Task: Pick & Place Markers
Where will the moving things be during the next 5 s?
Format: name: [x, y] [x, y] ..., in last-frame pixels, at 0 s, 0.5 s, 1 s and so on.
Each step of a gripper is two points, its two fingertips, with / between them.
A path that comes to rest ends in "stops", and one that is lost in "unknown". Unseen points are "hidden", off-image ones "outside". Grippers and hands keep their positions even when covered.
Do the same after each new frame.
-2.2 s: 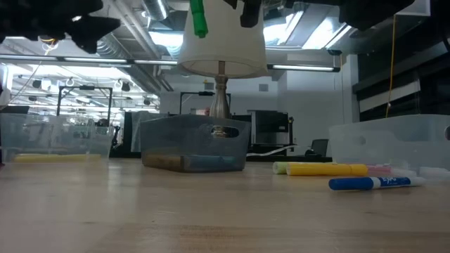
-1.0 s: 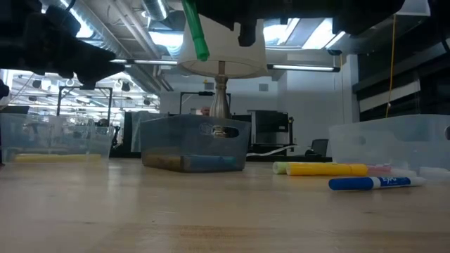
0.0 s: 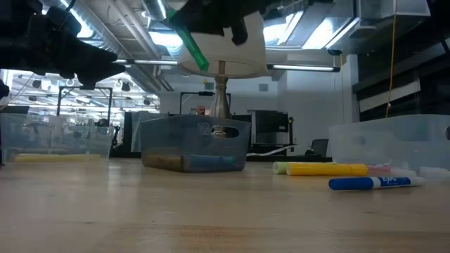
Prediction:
green marker: [188, 39] [197, 49] [207, 68] [210, 85] [205, 100] hidden hidden hidden hidden hidden hidden
robot's right gripper: [175, 18]/[179, 22] [183, 28]/[188, 30] [192, 49]/[197, 51] [195, 68]/[199, 70] [188, 84]/[194, 87] [188, 84]/[195, 88] [186, 85]/[192, 89] [182, 58]/[187, 64] [225, 71]/[224, 79] [290, 85]/[279, 92] [369, 125]/[351, 126]

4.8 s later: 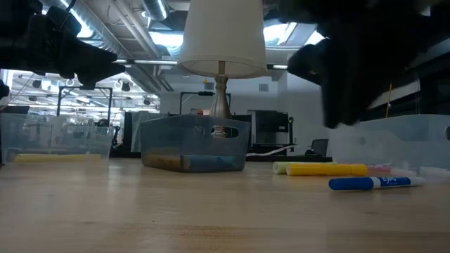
blue Expo marker: [377, 183] [377, 183] [377, 183] [381, 183] [386, 185] [364, 175] [332, 146] [317, 167] [316, 172] [321, 173] [326, 174]
robot's right gripper: [341, 114]/[326, 117] [377, 130]/[350, 128] [387, 152]/[359, 146] [395, 191]/[365, 180] [375, 187]/[370, 185] [355, 180]/[351, 178] [322, 127]/[321, 127] [312, 100]/[311, 100] [288, 112]/[288, 112] [292, 133]/[292, 133] [315, 164]/[308, 160]

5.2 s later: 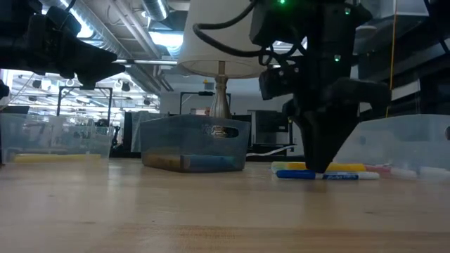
blue Expo marker: [328, 175] [328, 175] [325, 170] [320, 153] [320, 124] [326, 90] [347, 63] [367, 78] [386, 93] [405, 108] [409, 126]
robot's right gripper: [313, 166]/[305, 163] [315, 183]/[310, 180] [315, 183]/[313, 182] [304, 157]/[302, 157] [302, 126]/[301, 126] [312, 94]/[310, 95] [329, 69]/[328, 70] [332, 67]/[332, 67] [378, 88]/[379, 88] [377, 105]/[380, 104] [377, 125]/[380, 125]

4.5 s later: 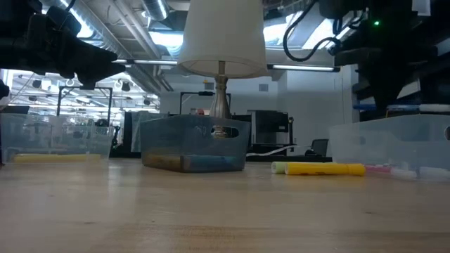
blue Expo marker: [405, 108] [409, 126] [413, 144] [413, 148] hidden hidden hidden hidden hidden hidden hidden
yellow highlighter: [326, 169] [326, 169] [326, 169] [326, 169] [326, 169] [326, 169] [326, 169] [326, 169] [326, 169] [326, 169] [311, 166]
pale green highlighter: [306, 167] [306, 167] [306, 167] [306, 167] [306, 167] [306, 167] [306, 167] [306, 167] [306, 167] [306, 167] [282, 164]
robot's right gripper: [377, 105]/[380, 104] [377, 125]/[380, 125] [378, 142]/[381, 142] [377, 142]/[381, 142] [375, 142]/[385, 142] [355, 114]/[363, 115] [295, 78]/[302, 84] [276, 98]/[275, 104] [304, 148]/[299, 148] [307, 152]/[302, 150] [316, 169]/[310, 165]

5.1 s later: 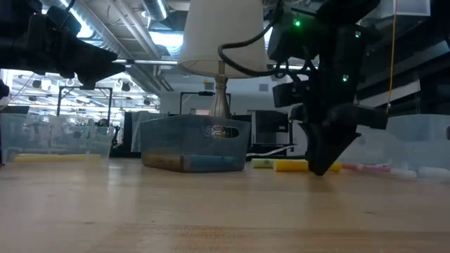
yellow highlighter: [308, 166] [309, 166] [311, 167] [314, 167] [318, 167] [318, 140] [276, 108] [243, 84] [220, 63] [202, 71] [199, 91]
pale green highlighter: [277, 163] [258, 161] stops
robot's right gripper: [314, 169]/[309, 165] [283, 137]/[279, 132] [294, 156]/[291, 153] [305, 183]/[301, 179] [303, 170]/[301, 168] [299, 139]/[299, 139] [261, 102]/[262, 103] [231, 76]/[233, 78] [212, 45]/[215, 46] [194, 54]/[198, 56] [192, 76]/[196, 79]

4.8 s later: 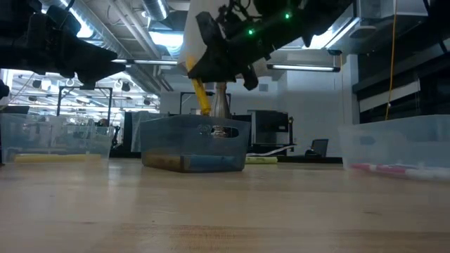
yellow highlighter: [198, 87] [200, 97] [191, 132] [180, 162] stops
robot's right gripper: [192, 70]/[196, 72] [194, 86]/[198, 89] [193, 84]/[200, 91] [190, 78]/[197, 84] [211, 92]/[214, 91] [254, 107]/[250, 101] [261, 115]/[258, 110] [262, 131]/[258, 126] [253, 151]/[250, 145] [254, 154]/[252, 149] [255, 157]/[254, 153]

